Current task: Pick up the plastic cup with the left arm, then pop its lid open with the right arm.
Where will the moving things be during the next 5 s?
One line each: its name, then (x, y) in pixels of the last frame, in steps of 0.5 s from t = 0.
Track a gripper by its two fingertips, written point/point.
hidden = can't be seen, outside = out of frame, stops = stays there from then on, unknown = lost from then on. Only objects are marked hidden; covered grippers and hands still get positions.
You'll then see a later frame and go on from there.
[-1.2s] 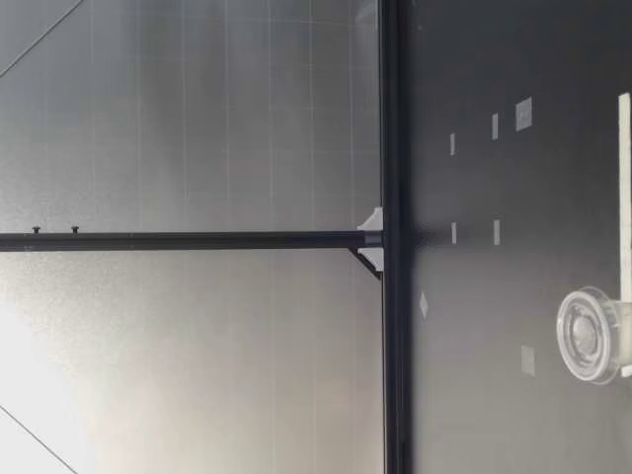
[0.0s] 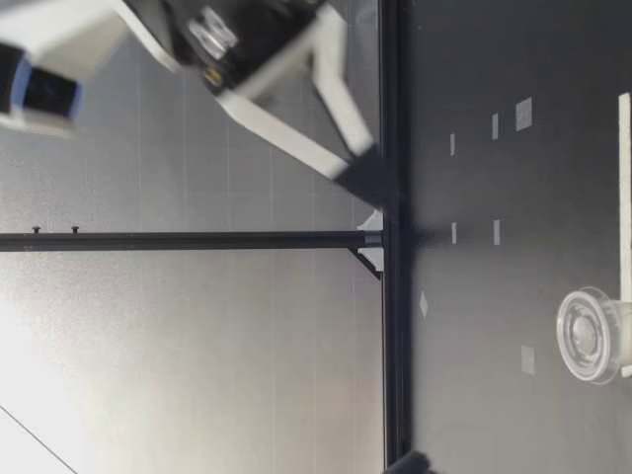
clear plastic cup: (600, 335) (600, 335) (600, 335) (599, 339) (594, 350) (605, 338) (609, 331) (408, 321) (249, 319) (222, 324) (229, 328)
clear round plastic lid: (587, 335) (587, 335) (587, 335) (585, 337) (583, 342) (603, 313) (608, 310) (397, 307) (229, 312) (197, 319) (199, 358)
left gripper: (423, 457)/(444, 472) (528, 409)/(570, 427) (580, 379)/(625, 399) (593, 368)/(630, 386) (587, 355)/(630, 367) (595, 350)/(630, 369) (607, 346)/(630, 363) (426, 323)/(439, 327) (282, 309)/(282, 305) (258, 308)/(251, 305) (267, 309)/(260, 306)
right gripper: (395, 207)/(391, 203) (499, 269)/(494, 265) (539, 299)/(533, 295) (565, 315)/(559, 310) (599, 310)/(592, 306) (612, 293)/(605, 290) (607, 276)/(600, 272) (418, 234)/(450, 223) (215, 231)/(297, 233) (118, 253)/(228, 274) (54, 237)/(155, 277)

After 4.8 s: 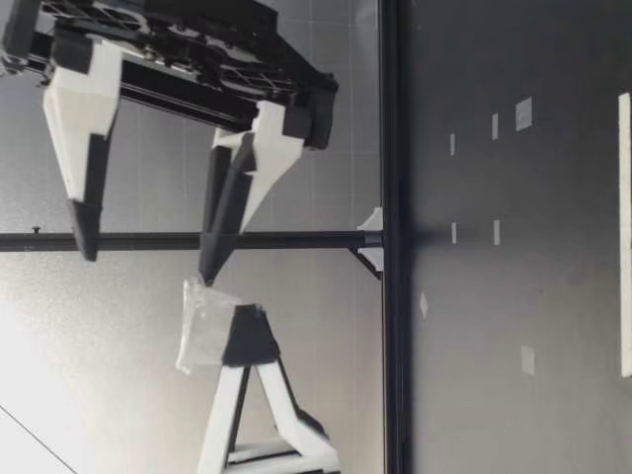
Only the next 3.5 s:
clear plastic cup: (217, 329) (247, 327) stops
clear round plastic lid: (190, 326) (212, 407) (480, 342) (597, 313) stops
left gripper: (255, 309)/(247, 305) (285, 310)/(279, 308) stops
right gripper: (90, 260)/(206, 284) (0, 202)/(77, 267) (105, 184)/(138, 228) (152, 176)/(166, 211) (153, 175)/(168, 211) (157, 173)/(171, 209) stops

